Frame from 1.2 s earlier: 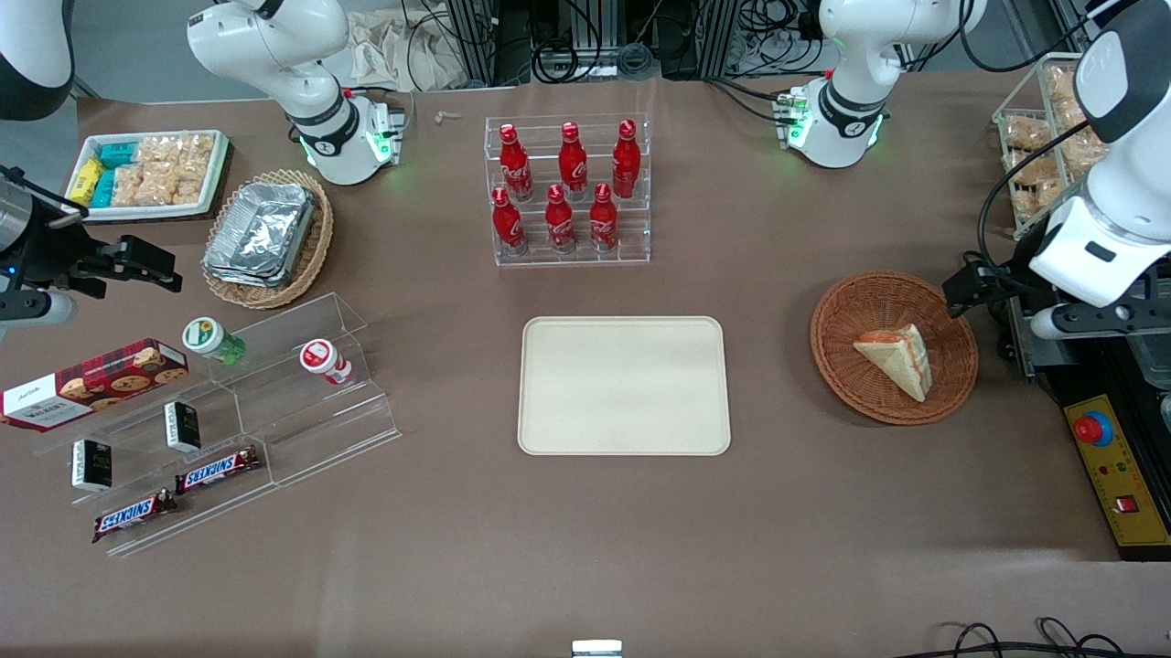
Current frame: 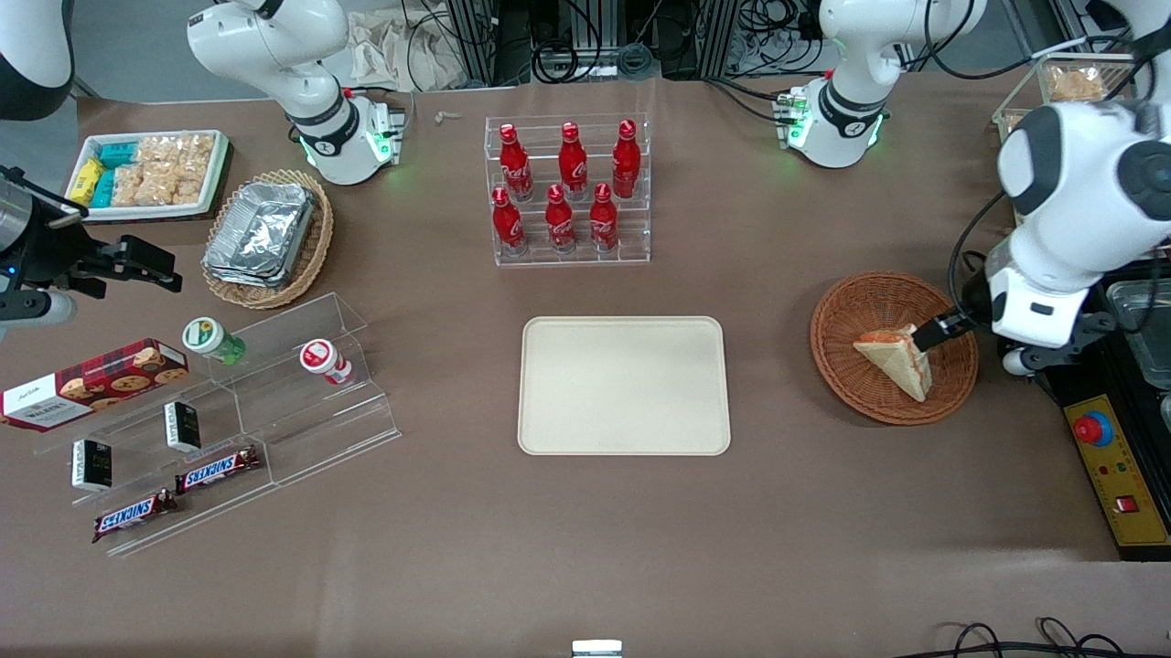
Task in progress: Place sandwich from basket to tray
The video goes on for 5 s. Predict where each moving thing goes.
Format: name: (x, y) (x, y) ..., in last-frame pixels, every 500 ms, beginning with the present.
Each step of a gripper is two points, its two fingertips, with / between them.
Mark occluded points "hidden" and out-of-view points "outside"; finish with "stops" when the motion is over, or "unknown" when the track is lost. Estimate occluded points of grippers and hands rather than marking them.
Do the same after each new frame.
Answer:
triangular sandwich: (898, 358) (898, 358) (898, 358) (922, 341) (946, 324) (970, 307) (915, 273) (746, 335) (717, 366) (695, 393) hidden
gripper: (920, 348)/(969, 322) (904, 364)/(935, 328) (899, 378)/(926, 343) (895, 377)/(919, 341) (908, 375)/(917, 360) (973, 319)/(981, 310) (914, 264)/(928, 258) (750, 329)/(762, 327) (703, 386)/(714, 384) (689, 389)/(702, 387) (675, 396)/(720, 388)

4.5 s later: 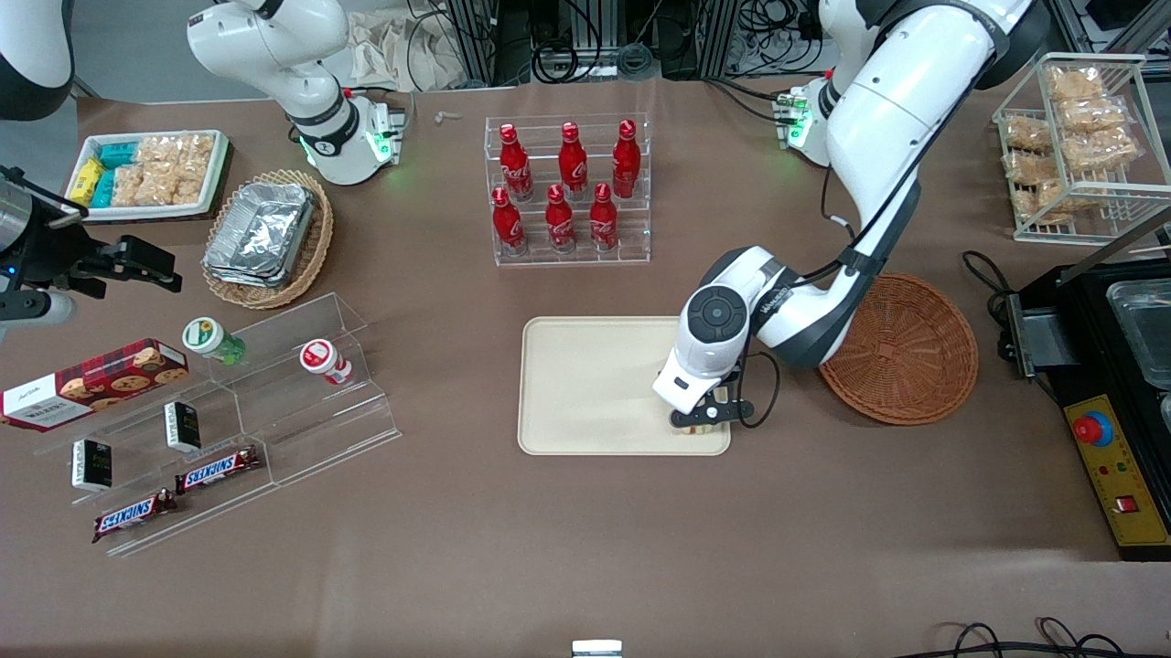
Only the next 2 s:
gripper: (690, 389)/(702, 388) (676, 395)/(718, 388) (726, 373)/(782, 355) (885, 315)/(951, 298) (976, 311)/(1043, 307)

